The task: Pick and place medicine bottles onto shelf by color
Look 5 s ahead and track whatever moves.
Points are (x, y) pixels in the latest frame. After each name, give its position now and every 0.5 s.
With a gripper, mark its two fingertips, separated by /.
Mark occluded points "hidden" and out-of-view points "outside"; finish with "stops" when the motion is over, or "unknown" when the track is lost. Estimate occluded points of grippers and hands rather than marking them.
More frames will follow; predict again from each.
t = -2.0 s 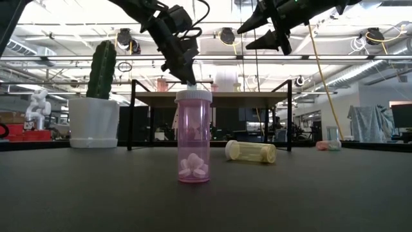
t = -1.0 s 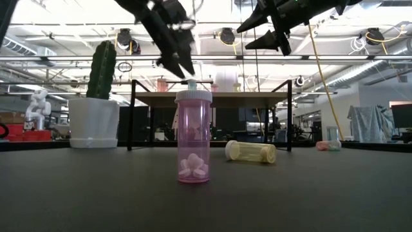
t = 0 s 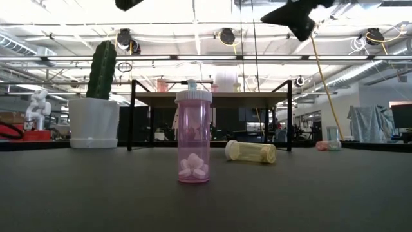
pink medicine bottle: (194, 136) (194, 136) (194, 136) (194, 136) (193, 121) (199, 53) (224, 34) (248, 15) (245, 10) (241, 5) (239, 8)
left gripper: (147, 0)/(161, 0) (148, 0)/(156, 0) (150, 3)/(152, 0) (153, 17)/(154, 0) (153, 19)/(154, 0) (157, 19)/(158, 0) outside outside outside (209, 0)/(222, 0) (214, 5)/(226, 2)
right gripper: (261, 19)/(267, 0) (262, 52)/(276, 42) (254, 89)/(273, 87) (207, 143)/(222, 138) (172, 147)/(182, 145) (181, 67)/(184, 84) (211, 45)/(213, 61) (241, 23)/(242, 38) (237, 13)/(236, 28) (232, 4)/(231, 18) (240, 2)/(239, 17)

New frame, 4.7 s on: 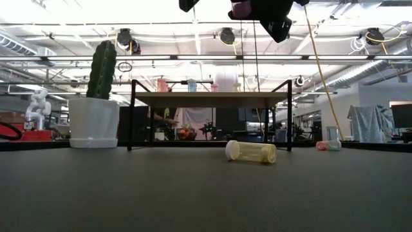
pink medicine bottle: (239, 3) (239, 11) (238, 18) (237, 26) (219, 47) (215, 72) (214, 85) stops
left gripper: (209, 0)/(222, 0) (217, 8)/(229, 4) (224, 15)/(236, 8) (232, 23)/(243, 12) (214, 45)/(226, 41) (213, 69)/(221, 67) (214, 81)/(222, 81) stops
right gripper: (230, 0)/(229, 14) (246, 4)/(245, 19) (262, 8)/(262, 24) (278, 12)/(279, 30) (287, 47)/(291, 59) (277, 64)/(285, 76) (276, 64)/(285, 76) stops

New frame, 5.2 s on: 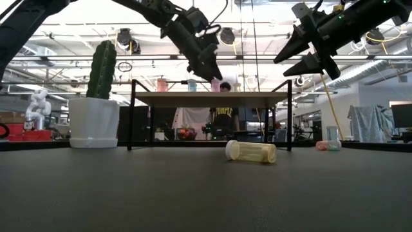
yellow medicine bottle: (251, 152) (251, 152) (251, 152) (249, 152) (247, 152) (246, 127) (247, 77) hidden hidden hidden hidden
left gripper: (212, 82)/(222, 79) (201, 32)/(208, 26) outside outside outside (165, 44)/(186, 26) (196, 22)/(209, 0) outside outside outside outside
right gripper: (274, 62)/(283, 75) (268, 49)/(273, 67) (268, 66)/(268, 86) (265, 102)/(266, 115) (256, 134)/(261, 137) (252, 128)/(258, 127) (255, 77)/(259, 81) outside outside outside outside

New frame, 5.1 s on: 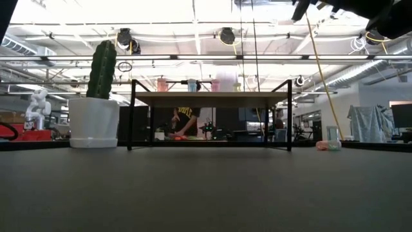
yellow medicine bottle: hidden hidden (259, 1) (258, 4) hidden hidden hidden (260, 1) (247, 18) (241, 50) (241, 71)
left gripper: outside outside outside (246, 0)/(250, 0) (249, 0)/(254, 0) (251, 0)/(257, 0) (252, 0)/(257, 0) (251, 0)/(257, 0) (239, 15)/(246, 11) (235, 44)/(243, 40) (237, 66)/(245, 64)
right gripper: outside (264, 0)/(264, 0) (261, 0)/(261, 3) (259, 2)/(259, 8) (260, 1)/(260, 4) (261, 0)/(261, 0) (261, 0)/(261, 0) (263, 0)/(261, 6) (261, 21)/(262, 36) (261, 48)/(267, 67) (263, 59)/(271, 77)

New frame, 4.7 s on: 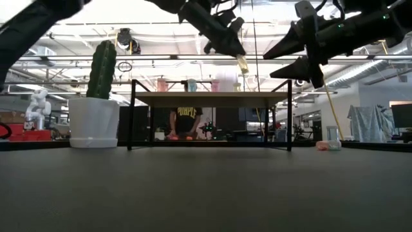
yellow medicine bottle: (242, 63) (240, 76) (238, 85) stops
left gripper: (238, 57)/(245, 53) (237, 72)/(245, 70) (235, 80)/(244, 80) (234, 81)/(242, 80) (233, 81)/(242, 79) (232, 81)/(243, 79) (232, 81)/(242, 78) (233, 80)/(242, 77) (237, 79)/(244, 75) (237, 71)/(243, 65) (231, 56)/(240, 47)
right gripper: (263, 57)/(270, 75) (263, 60)/(271, 78) (264, 62)/(272, 79) (264, 62)/(272, 79) (264, 64)/(273, 79) (264, 65)/(273, 80) (264, 67)/(274, 81) (264, 67)/(274, 81) (263, 67)/(273, 81) (262, 59)/(270, 74) (257, 40)/(263, 57)

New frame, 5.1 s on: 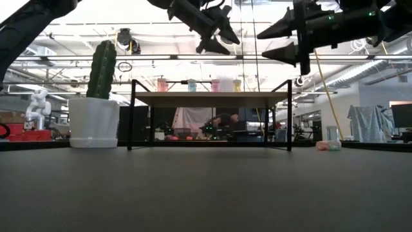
left gripper: (230, 53)/(239, 44) (215, 61)/(223, 52) (212, 42)/(218, 35) outside outside outside outside outside (132, 16)/(131, 14) outside outside
right gripper: (256, 37)/(261, 54) (258, 42)/(260, 50) (262, 32)/(263, 34) outside outside outside outside (303, 35)/(306, 36) (344, 73)/(350, 74) (352, 88)/(360, 90) (360, 102)/(371, 106)

